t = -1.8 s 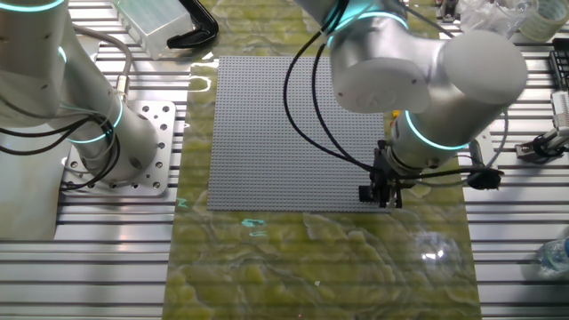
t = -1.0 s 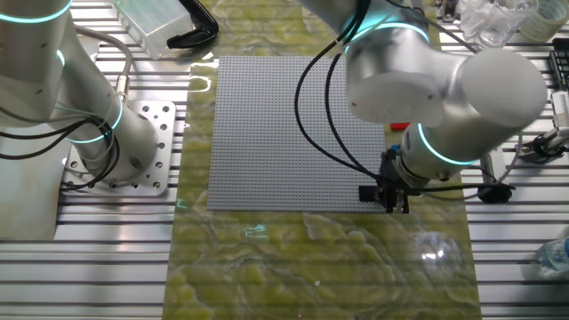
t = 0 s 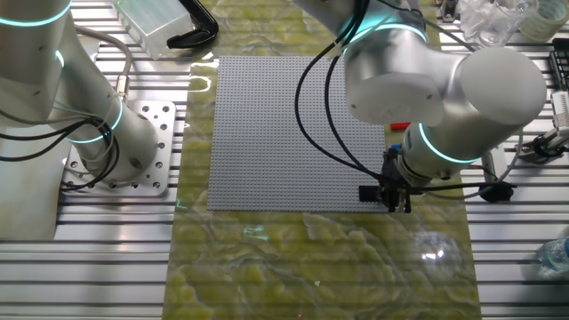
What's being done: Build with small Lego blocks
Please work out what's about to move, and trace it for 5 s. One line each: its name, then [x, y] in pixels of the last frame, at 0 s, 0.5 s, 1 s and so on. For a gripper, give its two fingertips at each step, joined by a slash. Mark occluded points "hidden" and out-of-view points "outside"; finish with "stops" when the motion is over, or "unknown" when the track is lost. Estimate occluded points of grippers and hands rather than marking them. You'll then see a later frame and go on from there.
gripper: [381, 196]/[381, 196] [379, 196]/[379, 196] [377, 194]/[377, 194] [378, 190]/[378, 190] [381, 190]/[381, 190] [383, 189]/[383, 189] [380, 189]/[380, 189] [373, 188]/[373, 188] [370, 189]/[370, 189] stops

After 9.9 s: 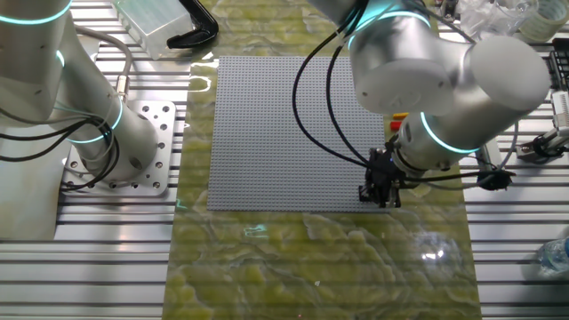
gripper: [365, 193]/[365, 193] [359, 190]/[359, 190] [359, 175]/[359, 175] [357, 157]/[357, 157] [356, 140]/[356, 140] [359, 133]/[359, 133] [358, 136]/[358, 136] [343, 150]/[343, 150] [333, 154]/[333, 154] [328, 159]/[328, 159] [331, 177]/[331, 177]

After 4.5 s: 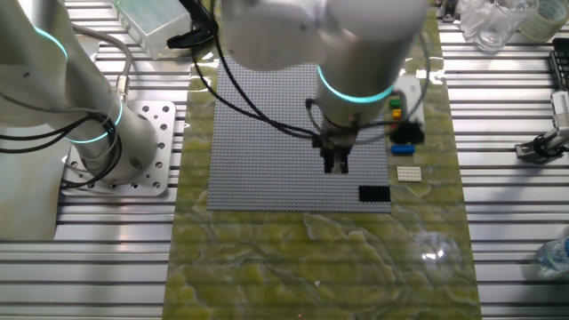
gripper: [328, 162]/[328, 162] [333, 178]/[333, 178] [351, 187]/[351, 187] [369, 195]/[369, 195] [374, 194]/[374, 194] [374, 192]/[374, 192] [373, 193]/[373, 193] [369, 193]/[369, 193] [368, 194]/[368, 194] [365, 193]/[365, 193] [363, 194]/[363, 194]

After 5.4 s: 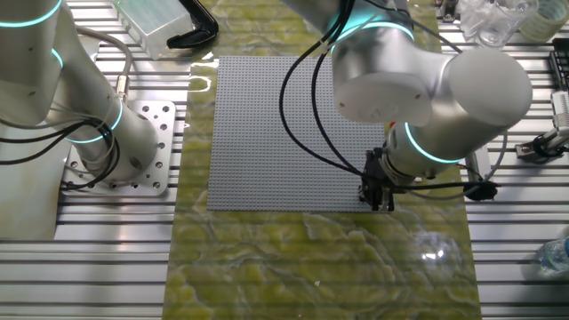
gripper: [363, 194]/[363, 194] [364, 194]/[364, 194] [367, 193]/[367, 193] [368, 191]/[368, 191] [367, 191]/[367, 191] [367, 191]/[367, 191] [366, 191]/[366, 191] [373, 177]/[373, 177] [375, 174]/[375, 174] [396, 164]/[396, 164] [407, 155]/[408, 164]

